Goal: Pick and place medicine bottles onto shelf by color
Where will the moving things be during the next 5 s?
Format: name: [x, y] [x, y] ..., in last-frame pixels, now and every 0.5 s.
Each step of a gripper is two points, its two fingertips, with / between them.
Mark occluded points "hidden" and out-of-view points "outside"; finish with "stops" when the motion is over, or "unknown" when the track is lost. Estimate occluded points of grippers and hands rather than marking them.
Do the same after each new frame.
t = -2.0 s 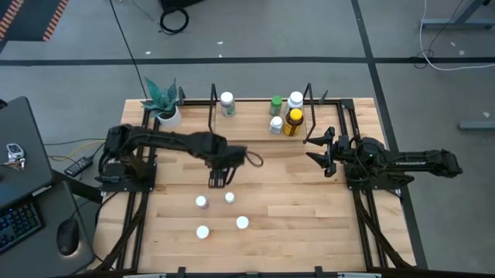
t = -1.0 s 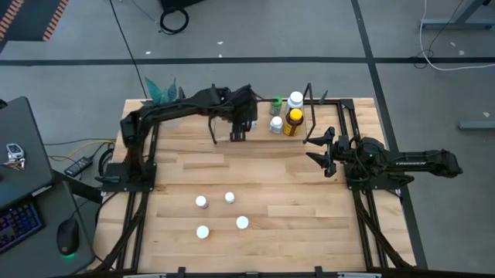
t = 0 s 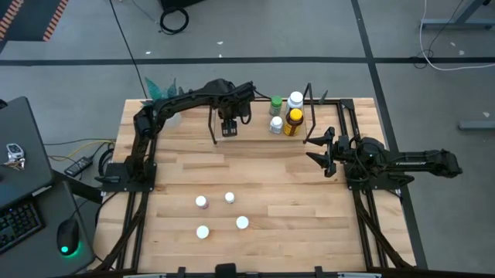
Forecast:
robot's left gripper: [229, 117]/[230, 126] [224, 121]/[225, 131] [226, 120]/[227, 131] [226, 117]/[228, 132] [230, 113]/[231, 128] [228, 146]/[228, 157] [214, 178]/[215, 188] [209, 175]/[209, 183] [206, 173]/[206, 180] [206, 171]/[206, 180] [195, 174]/[195, 182]

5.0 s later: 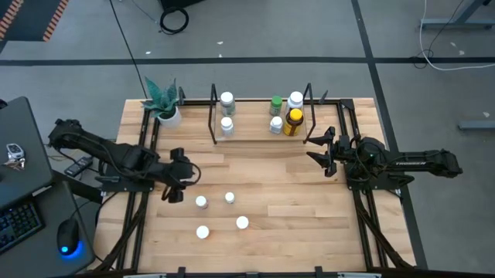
robot's left gripper: [195, 174]/[195, 182] [190, 180]/[191, 193] [190, 186]/[191, 201] [190, 187]/[191, 202] [189, 187]/[191, 202] [187, 188]/[188, 203] [183, 188]/[185, 203] [184, 188]/[186, 202] [193, 190]/[195, 205] [198, 194]/[199, 209] [203, 194]/[204, 208]

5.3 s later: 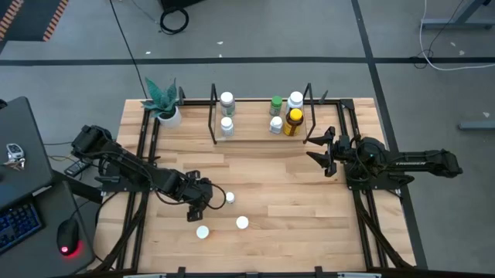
small pink-labelled bottle: hidden hidden hidden [216, 172] [233, 161] [250, 137] hidden hidden hidden [246, 111] [246, 111]
robot's left gripper: [205, 194]/[206, 205] [203, 193]/[204, 202] [210, 177]/[211, 186] [217, 165]/[218, 174] [234, 155]/[234, 164] [249, 134]/[250, 142] [254, 111]/[256, 119] [250, 102]/[253, 109] [249, 105]/[252, 112] [248, 104]/[251, 114] [252, 99]/[254, 111]

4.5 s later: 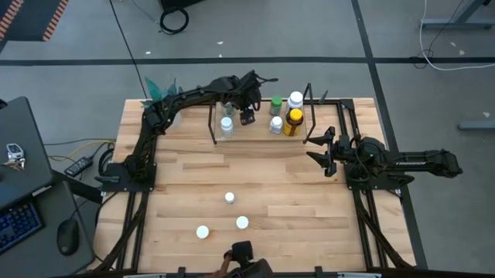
robot's left gripper: [248, 104]/[251, 114] [252, 98]/[254, 110] [259, 114]/[260, 124] [250, 150]/[249, 157] [234, 155]/[234, 162] [220, 156]/[220, 163] [210, 184]/[208, 192] [203, 203]/[202, 215] [196, 220]/[198, 232] [184, 229]/[187, 241] [188, 224]/[192, 241]

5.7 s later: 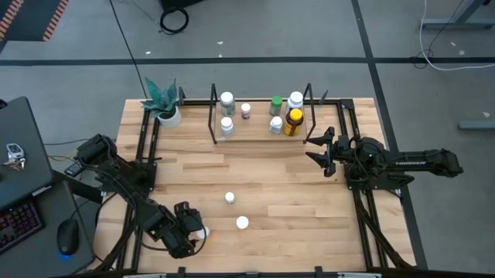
robot's left gripper: [197, 223]/[199, 241] [204, 225]/[205, 243] [207, 223]/[208, 240] [207, 224]/[207, 236] [208, 223]/[208, 233] [209, 220]/[209, 231] [207, 210]/[206, 220] [210, 199]/[209, 209] [214, 187]/[213, 197] [221, 175]/[220, 185] [229, 165]/[228, 175]

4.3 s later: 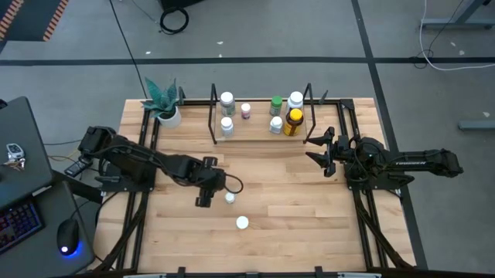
orange bottle with white cap: hidden hidden hidden [244, 151] [254, 138] [260, 128] [259, 127] [257, 128] [257, 128] [257, 128] hidden
robot's left gripper: [218, 180]/[217, 190] [226, 168]/[224, 178] [236, 159]/[235, 169] [246, 147]/[246, 157] [257, 132]/[258, 142] [263, 122]/[264, 132] [263, 121]/[264, 129] [259, 125]/[260, 133] stops

